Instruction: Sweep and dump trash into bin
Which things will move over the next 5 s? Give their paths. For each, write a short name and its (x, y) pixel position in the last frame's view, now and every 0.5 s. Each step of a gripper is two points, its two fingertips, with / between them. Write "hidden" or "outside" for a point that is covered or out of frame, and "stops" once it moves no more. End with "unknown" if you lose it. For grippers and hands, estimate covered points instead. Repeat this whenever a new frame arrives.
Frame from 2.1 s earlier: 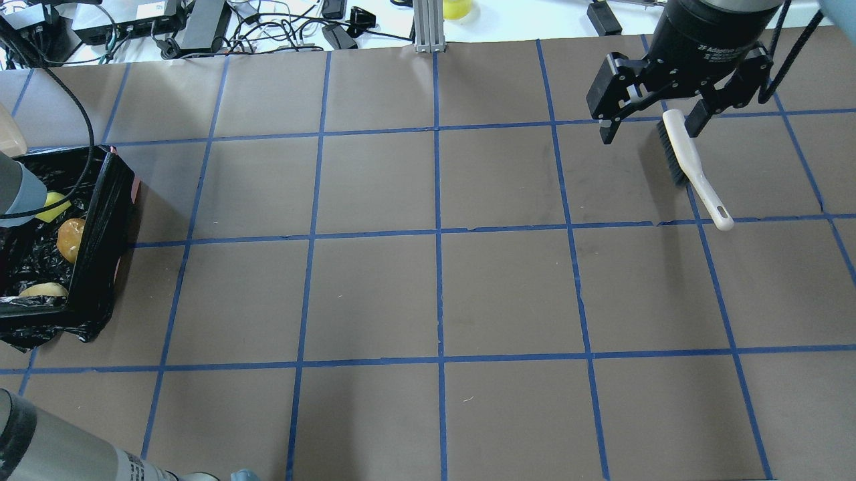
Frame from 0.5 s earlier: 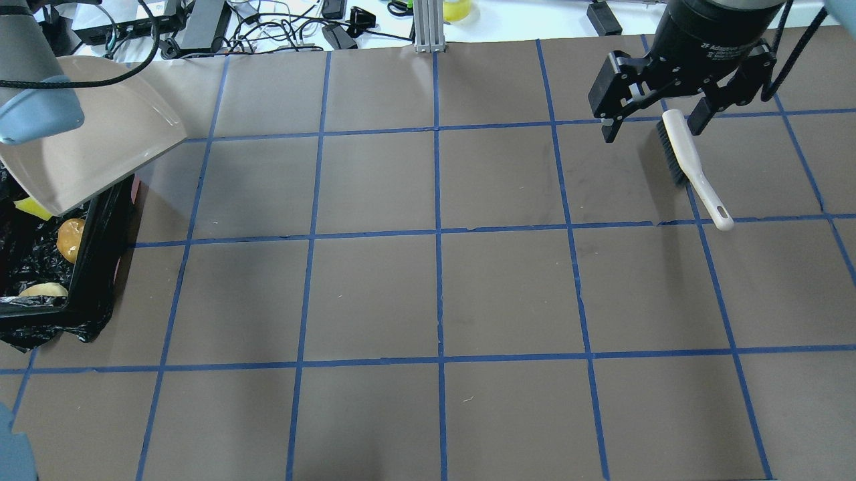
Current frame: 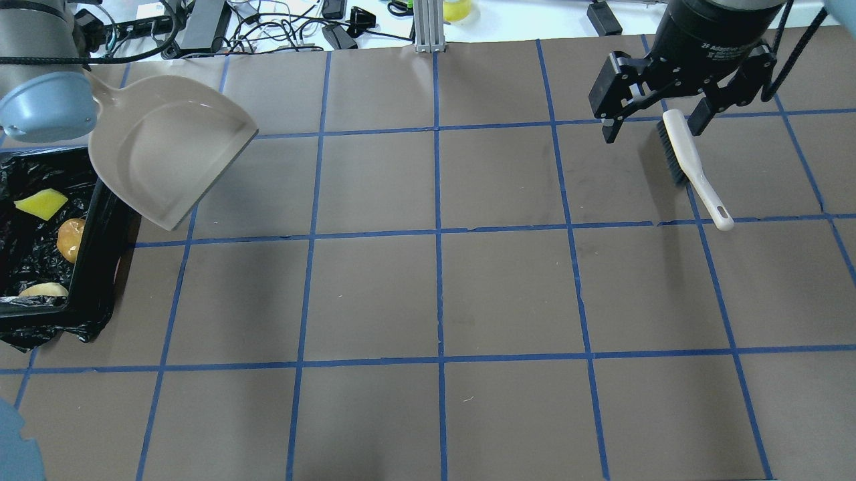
beige dustpan: (163, 144) (234, 156) (255, 157) (265, 156) (281, 156) (288, 156) stops
robot's left gripper: (80, 93)/(94, 78) (145, 134)/(153, 118) (173, 148)/(179, 134) (198, 156)/(202, 142) (212, 160)/(215, 147) (214, 159)/(217, 145) stops

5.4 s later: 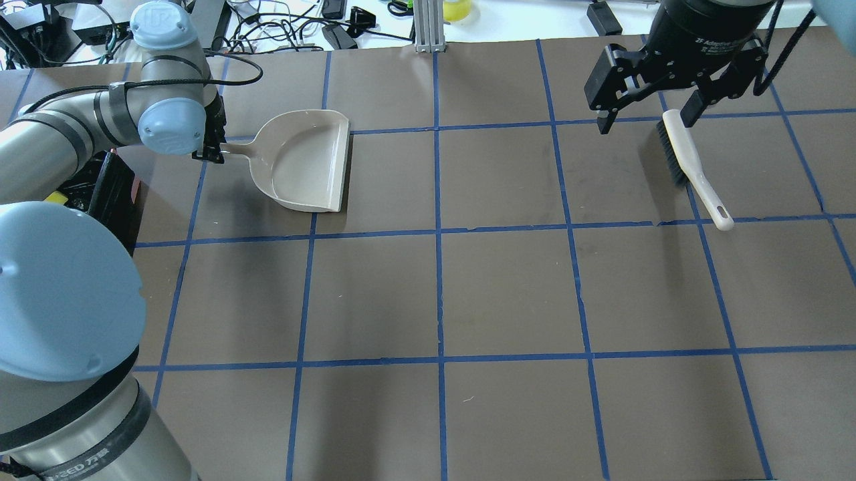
robot's left gripper: (219, 163)/(222, 150) (219, 163)/(222, 150) (217, 160)/(219, 145) (209, 158)/(215, 124) (196, 139)/(210, 102) (160, 126)/(195, 86) (140, 130)/(183, 90) (121, 124)/(186, 100) (153, 156)/(220, 137) (164, 162)/(232, 143) (195, 169)/(266, 154)

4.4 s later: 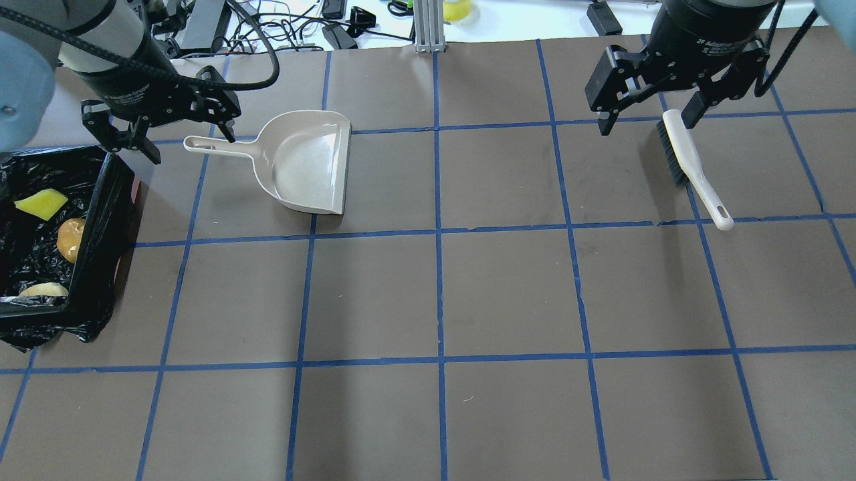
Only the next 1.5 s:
robot's left gripper: (163, 161)/(231, 141) (187, 169)/(258, 152) (205, 169)/(276, 156) (205, 169)/(277, 156)

